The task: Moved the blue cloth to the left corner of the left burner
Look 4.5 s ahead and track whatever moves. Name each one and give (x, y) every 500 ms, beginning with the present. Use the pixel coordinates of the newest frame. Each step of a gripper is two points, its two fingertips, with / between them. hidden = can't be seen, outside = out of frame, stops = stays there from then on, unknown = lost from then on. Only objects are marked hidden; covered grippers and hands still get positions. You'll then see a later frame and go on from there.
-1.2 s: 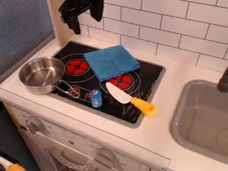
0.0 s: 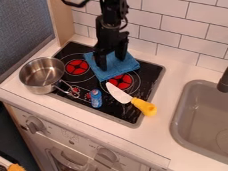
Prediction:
blue cloth: (111, 62) (112, 61) (109, 59) (98, 54) (84, 49) (73, 47) (70, 48) (67, 49) stops
black robot gripper: (104, 70)/(122, 60) (107, 69)/(123, 60) (103, 67)/(119, 58) (91, 62)/(107, 53) (75, 57)/(91, 48) (63, 54)/(78, 46) (58, 54)/(74, 46) (52, 49)/(69, 40) (55, 37)/(74, 27) (56, 36)/(75, 26)

